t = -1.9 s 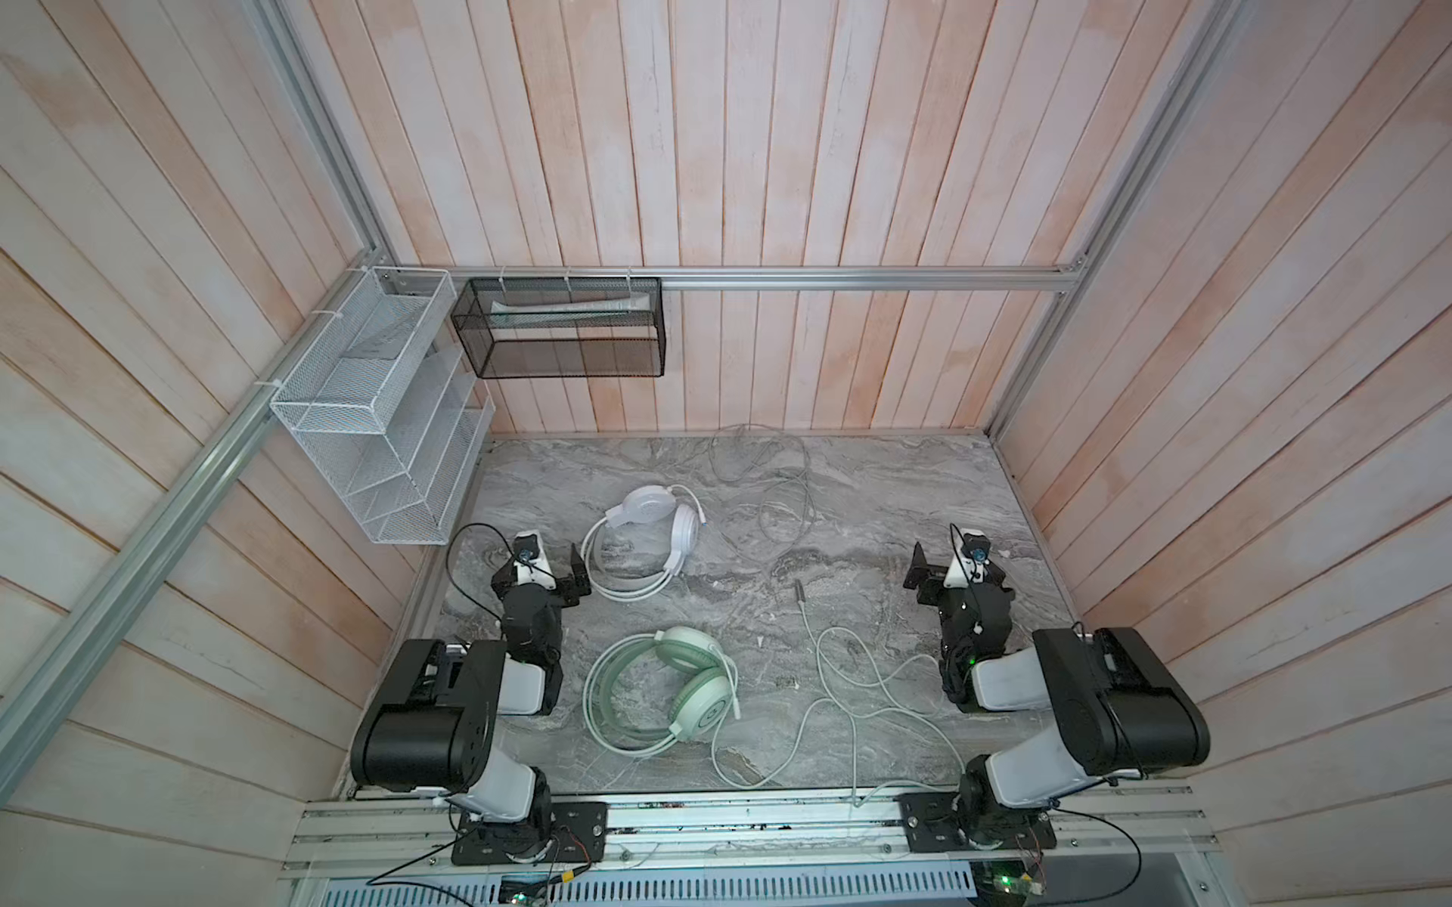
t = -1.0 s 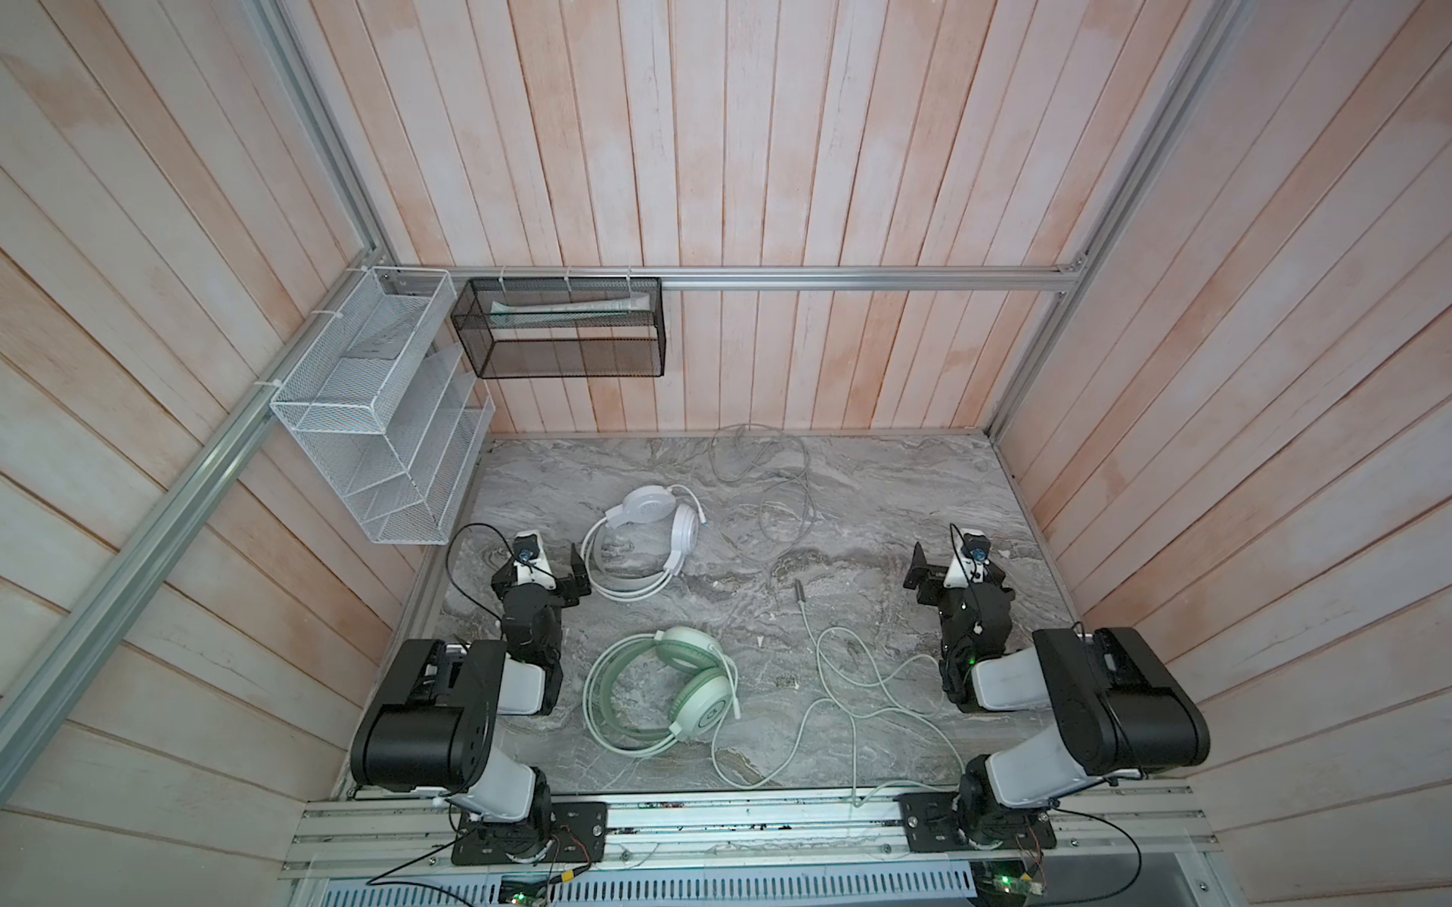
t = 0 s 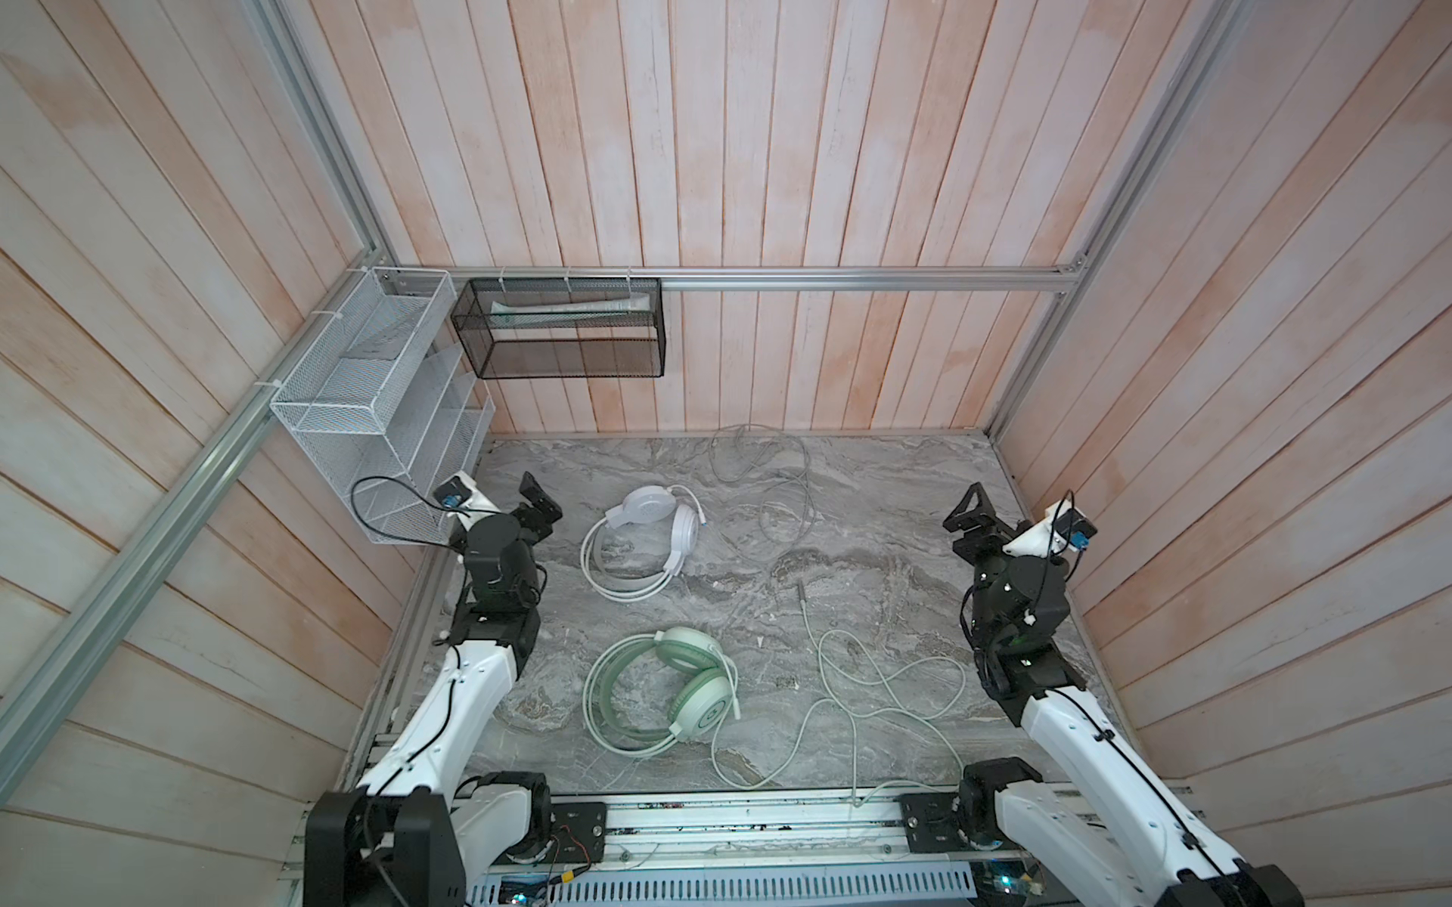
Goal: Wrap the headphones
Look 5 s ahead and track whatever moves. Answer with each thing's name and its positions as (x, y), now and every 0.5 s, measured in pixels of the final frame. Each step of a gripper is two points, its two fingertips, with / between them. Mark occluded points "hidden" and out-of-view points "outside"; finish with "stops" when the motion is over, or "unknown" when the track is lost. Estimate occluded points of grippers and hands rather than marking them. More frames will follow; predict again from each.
white wired headphones: (644, 540) (644, 540) (644, 540) (644, 540) (644, 540) (647, 540) (644, 530) (641, 493) (643, 464) (646, 458) (645, 477)
left gripper: (488, 492)/(529, 472) (565, 515)/(594, 546) (601, 540)/(624, 567) (594, 555)/(612, 579) (589, 563)/(604, 584) (591, 568)/(600, 580) (587, 560)/(593, 569) (572, 524)/(579, 533) (559, 497)/(566, 507) (551, 491)/(558, 502) (555, 509)/(562, 520)
right gripper: (944, 524)/(978, 481) (887, 544)/(894, 508) (826, 587)/(819, 546) (809, 599)/(802, 557) (800, 606)/(793, 560) (796, 608)/(789, 562) (791, 608)/(784, 559) (773, 575)/(800, 541) (756, 546)/(792, 520) (750, 528)/(781, 507) (765, 528)/(772, 523)

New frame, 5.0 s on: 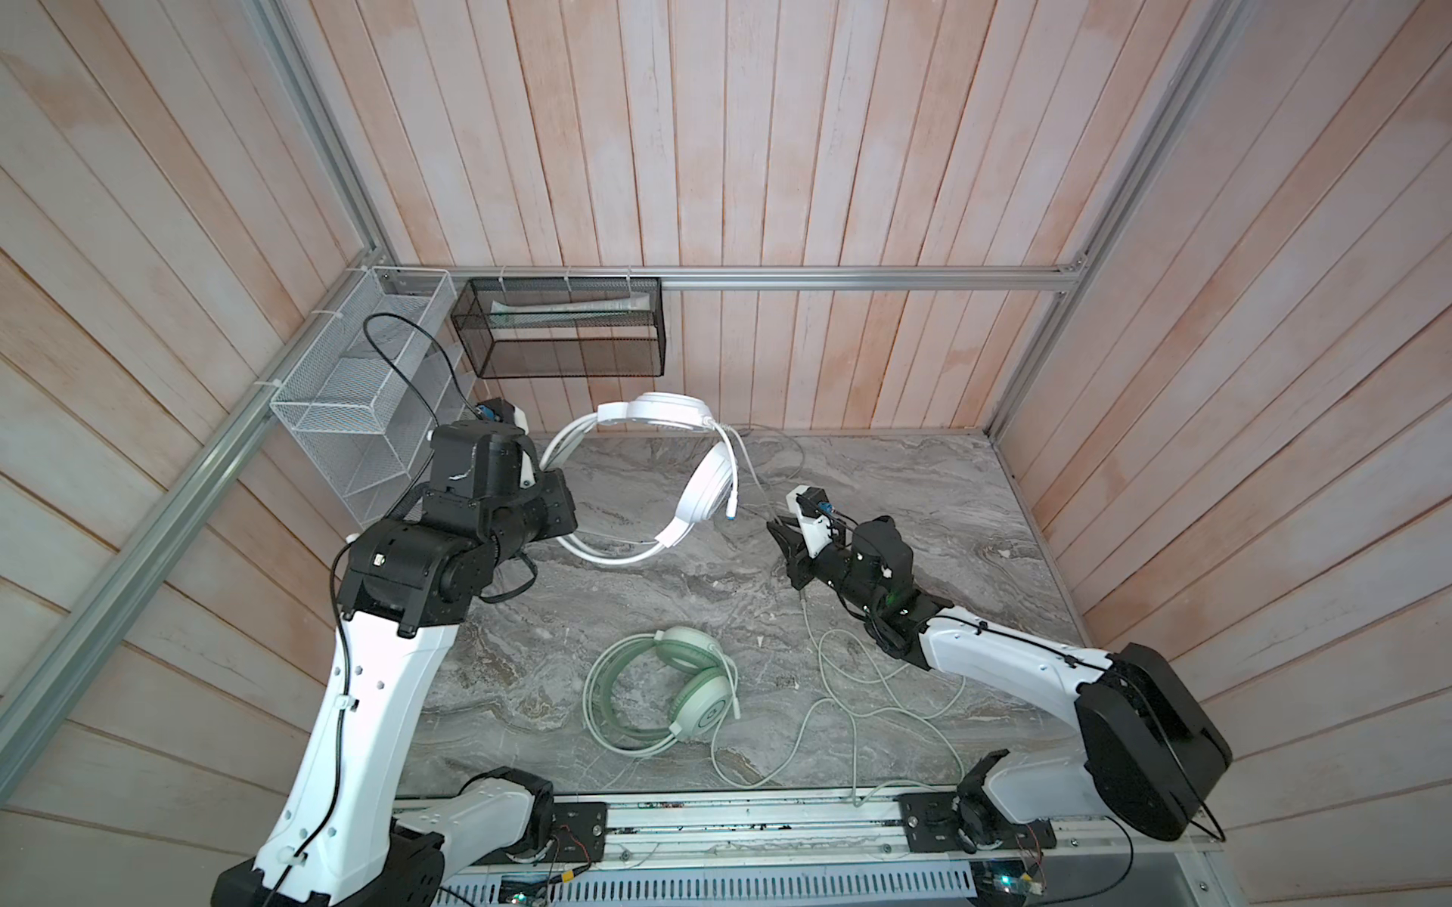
white wired headphones: (644, 476) (657, 490) (661, 514) (664, 557) (684, 587) (703, 600) (713, 608) (721, 613) (725, 613) (718, 620) (715, 623)
left gripper: (554, 508)/(560, 519) (573, 520)/(579, 530) (583, 541)/(590, 550) (591, 574)/(597, 583) (609, 595)/(614, 604) (627, 598)/(631, 607) (634, 601)/(638, 610) (638, 601)/(643, 610) (641, 599)/(646, 608) (636, 603)/(641, 612) (628, 601)/(633, 610)
right gripper: (767, 524)/(774, 519) (738, 584)/(744, 579) (707, 624)/(711, 619) (717, 611)/(721, 607) (741, 577)/(746, 572) (718, 565)/(722, 560) (714, 553)/(719, 548) (710, 532)/(714, 528) (699, 514)/(704, 509) (716, 516)/(730, 509) (783, 496)/(821, 487)

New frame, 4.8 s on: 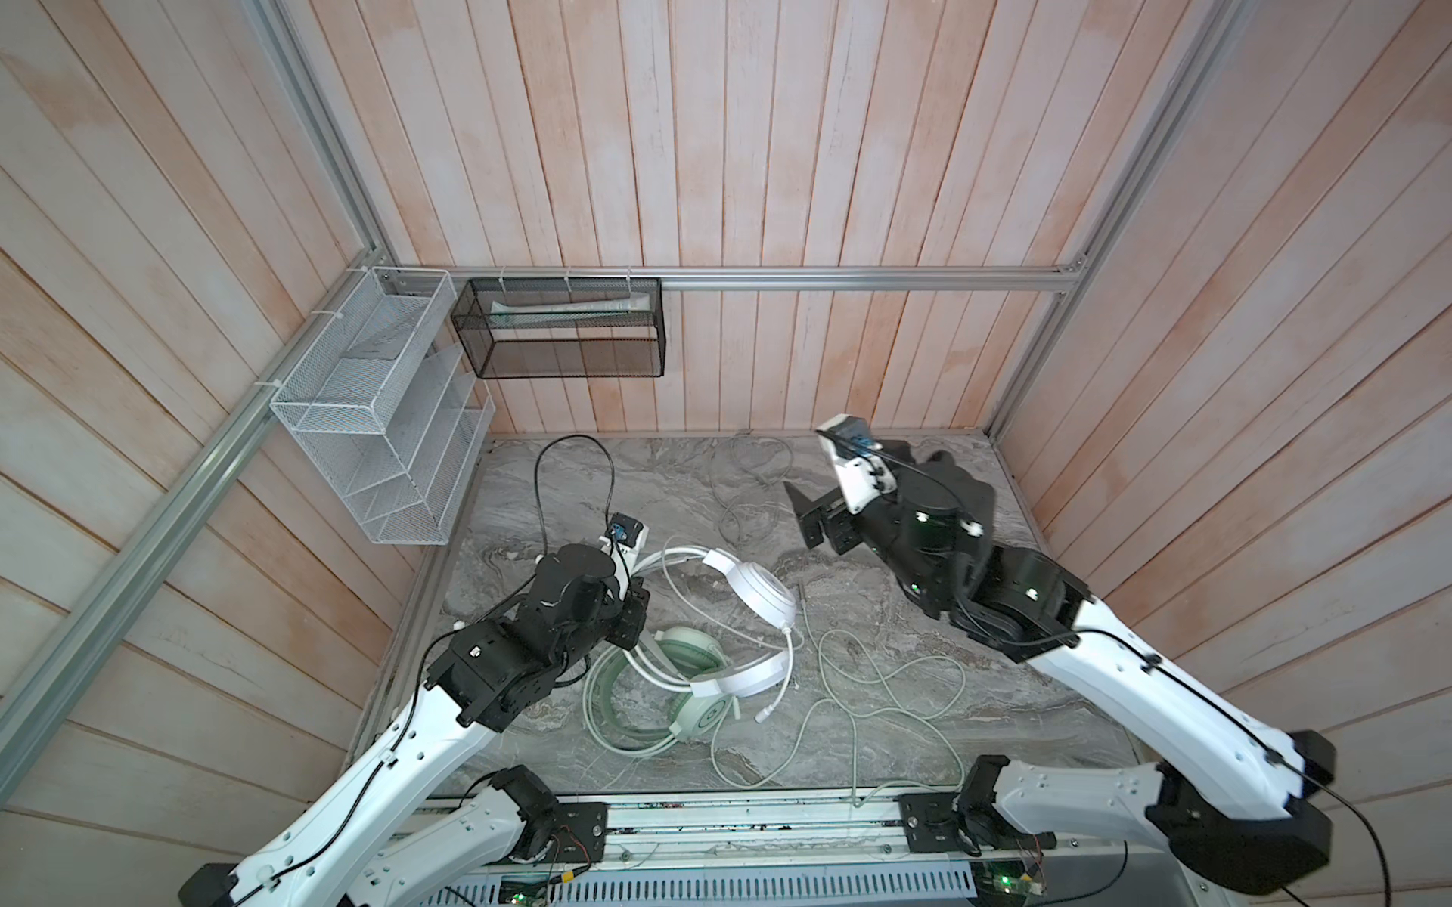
white wired headphones: (715, 624) (715, 622) (717, 624) (720, 627) (721, 632) (719, 639) (724, 619) (729, 598) (727, 539) (696, 499) (660, 494)
left gripper: (631, 603)/(635, 612) (625, 599)/(629, 608) (625, 598)/(630, 607) (628, 599)/(633, 608) (628, 601)/(632, 610) (626, 605)/(631, 614) (627, 588)/(631, 598) (628, 571)/(631, 582) (624, 536)/(626, 548) (602, 515)/(606, 526) (581, 515)/(588, 524)
right gripper: (785, 481)/(828, 472) (780, 519)/(811, 510) (736, 563)/(764, 549) (713, 561)/(731, 549) (747, 515)/(752, 509) (787, 469)/(792, 465) (778, 490)/(782, 486) (768, 511)/(773, 506) (759, 551)/(763, 546) (735, 593)/(740, 587) (706, 625)/(710, 619)

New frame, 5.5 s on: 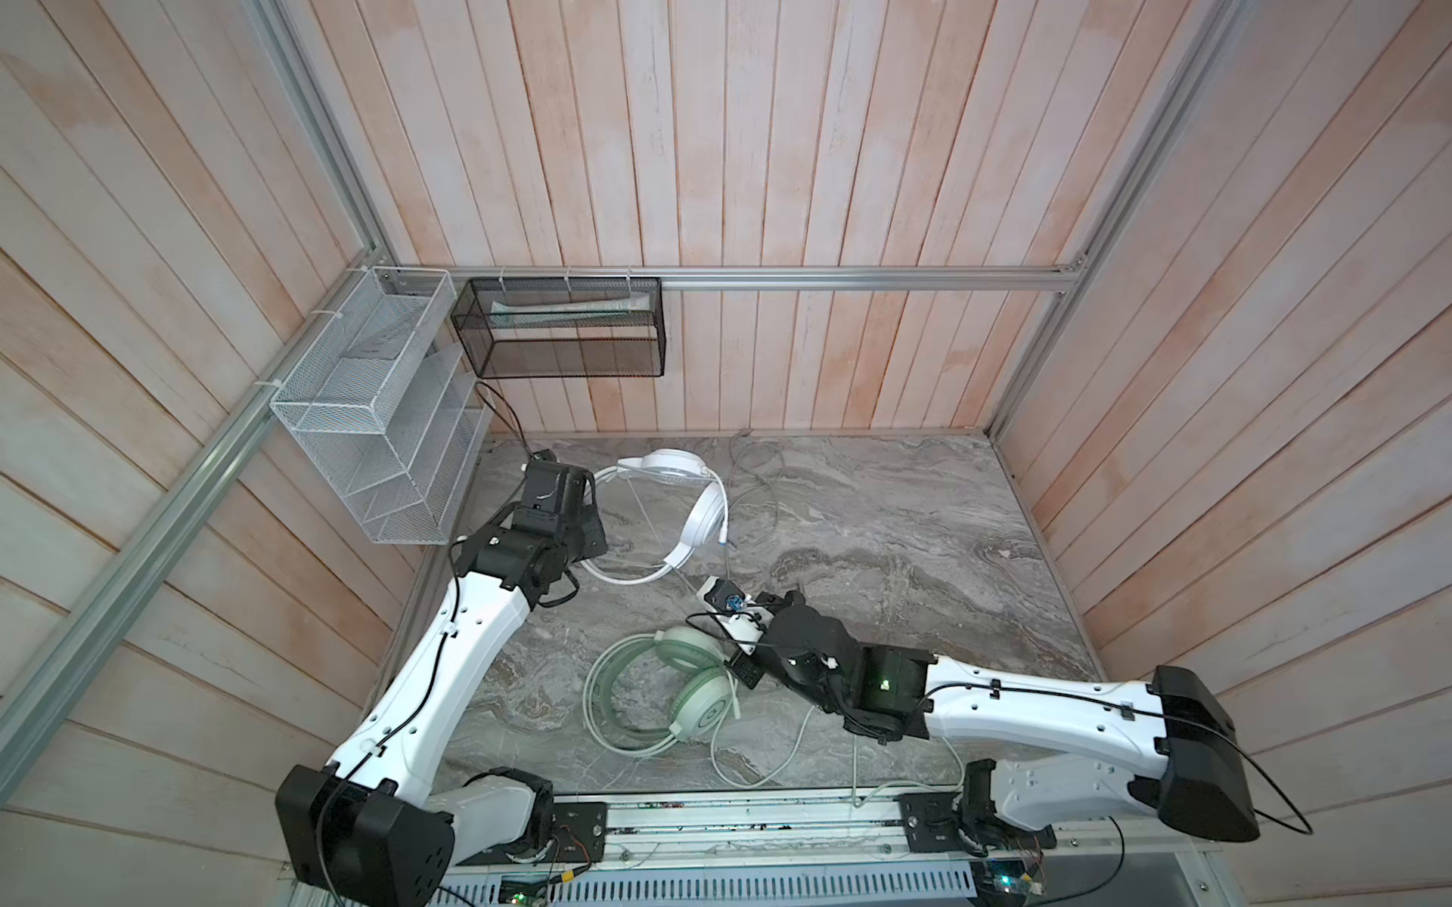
white wired headphones: (656, 512) (663, 524) (663, 533) (668, 487) (701, 438) (715, 432) (712, 431) (687, 440) (698, 495) (711, 553) (712, 575)
left gripper: (581, 535)/(588, 544) (591, 548)/(598, 557) (594, 554)/(601, 563) (594, 512)/(600, 521) (611, 459)/(617, 470) (621, 449)/(625, 460) (620, 447)/(624, 458) (609, 455)/(614, 466) (633, 498)/(639, 507) (645, 550)/(652, 559) (643, 570)/(650, 579)
right gripper: (708, 637)/(712, 633) (706, 606)/(711, 602) (703, 568)/(710, 563) (743, 562)/(772, 541) (746, 588)/(789, 555) (714, 593)/(751, 563) (693, 591)/(720, 571) (709, 607)/(716, 602) (713, 634)/(720, 630) (709, 605)/(716, 601) (714, 546)/(721, 541)

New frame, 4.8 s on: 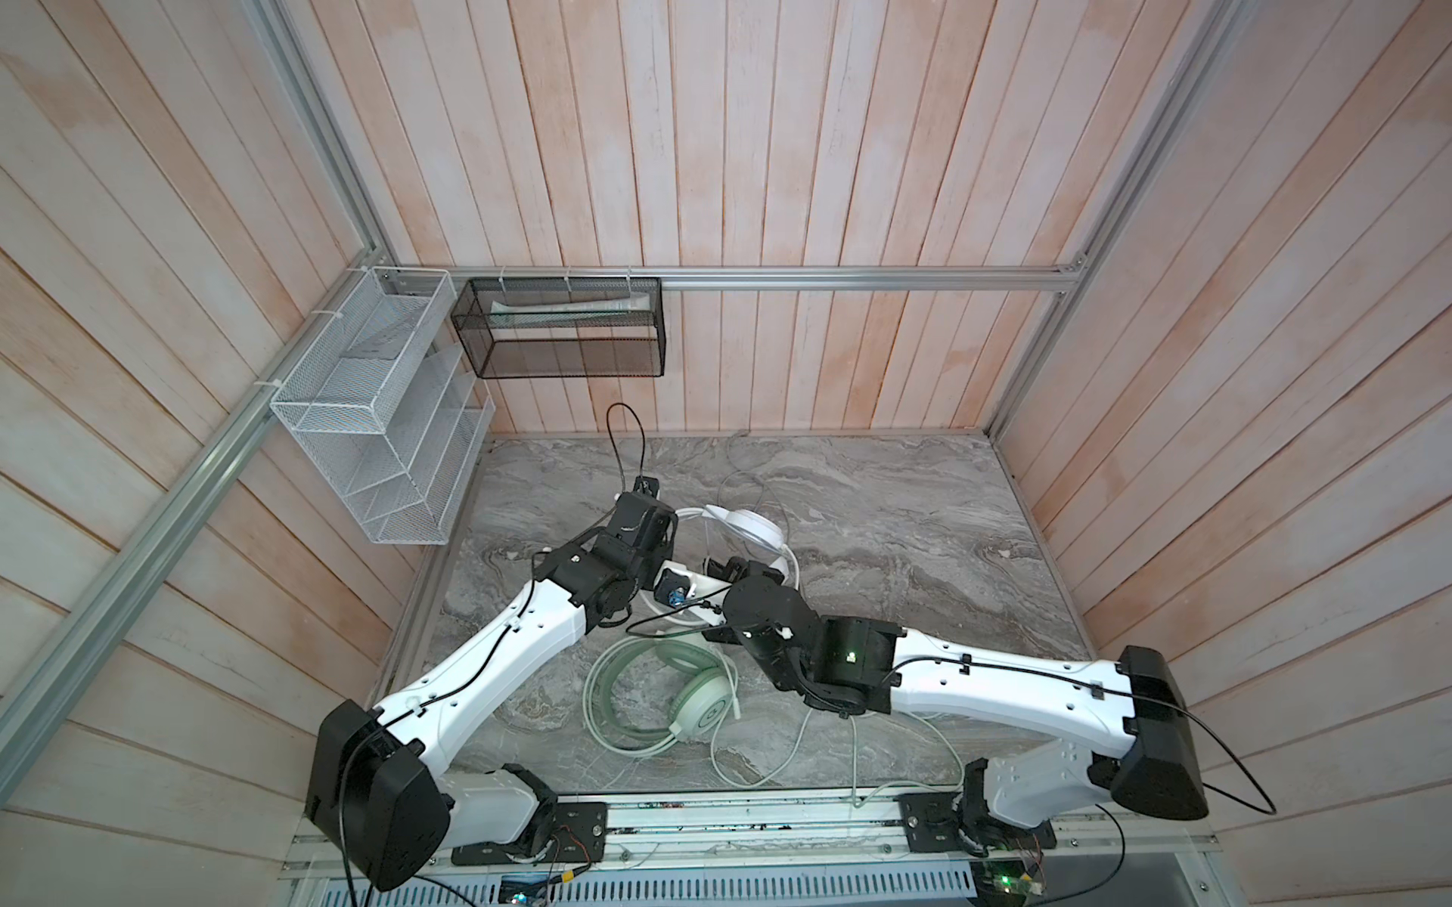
left gripper: (647, 562)/(653, 571) (638, 580)/(644, 590) (635, 580)/(642, 589) (630, 579)/(637, 588) (626, 578)/(633, 587) (622, 580)/(628, 590) (622, 587)/(628, 596) (627, 592)/(634, 601) (636, 596)/(643, 605) (645, 599)/(652, 608) (652, 601)/(659, 611)
right gripper: (708, 565)/(715, 560) (724, 517)/(731, 512) (721, 540)/(728, 535) (724, 570)/(730, 565) (726, 605)/(733, 600) (762, 628)/(769, 624) (746, 636)/(753, 632) (737, 633)/(744, 628) (732, 621)/(739, 617) (728, 610)/(735, 605) (729, 604)/(736, 600)

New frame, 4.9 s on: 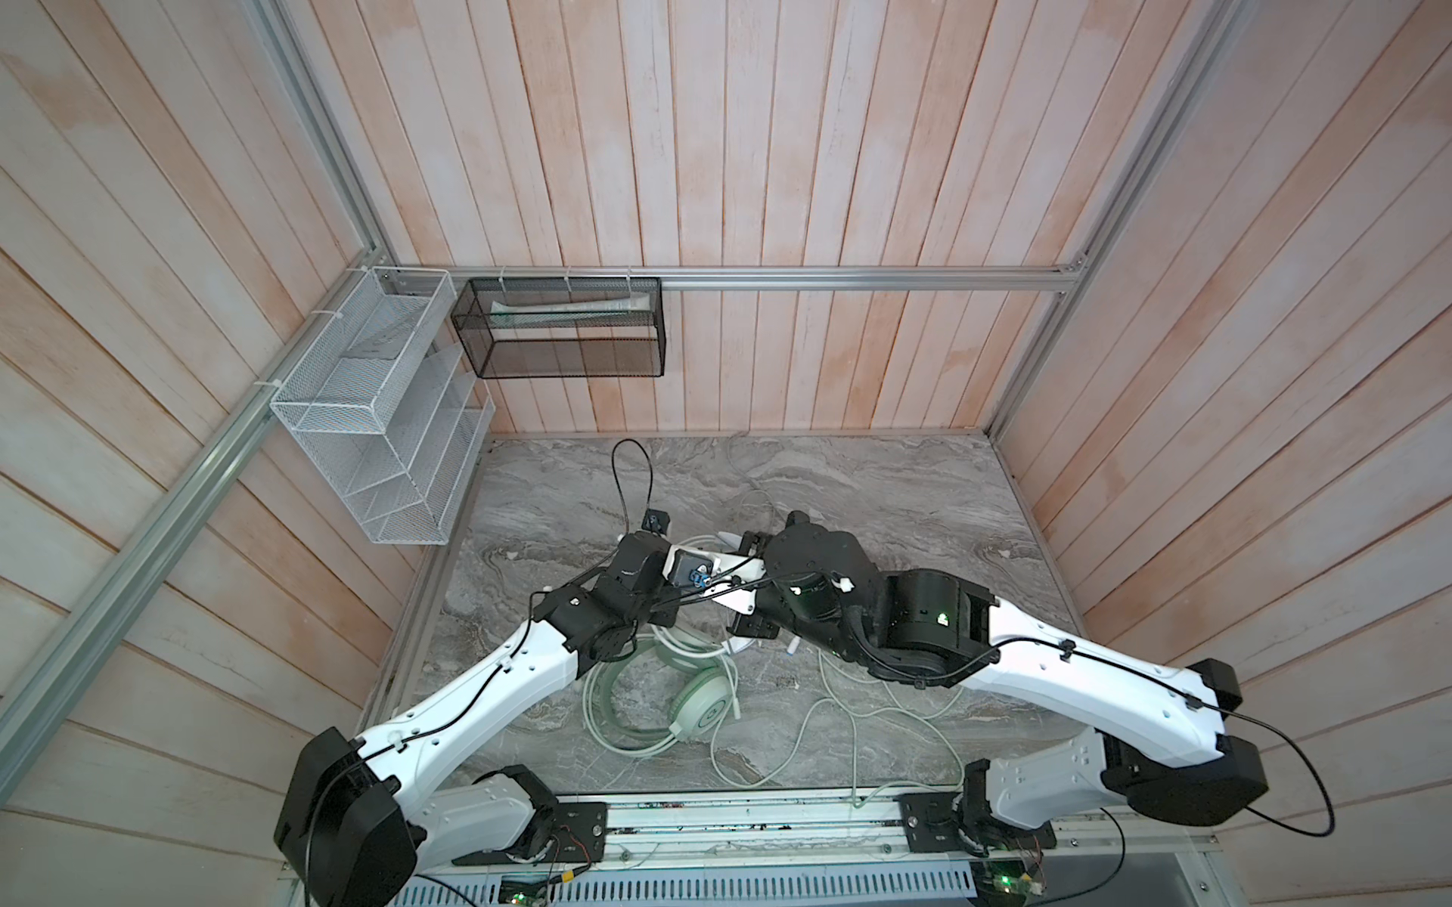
white wired headphones: (721, 594) (726, 601) (732, 602) (744, 603) (752, 605) (746, 608) (739, 610) (734, 613) (728, 611) (723, 604) (716, 603)
right gripper: (731, 603)/(737, 599) (721, 612)/(728, 608) (724, 614)/(731, 609) (728, 597)/(735, 592) (733, 571)/(739, 566) (733, 572)/(740, 567) (738, 593)/(745, 589) (745, 620)/(752, 616) (748, 630)/(755, 625) (757, 619)/(763, 614) (766, 620)/(772, 616)

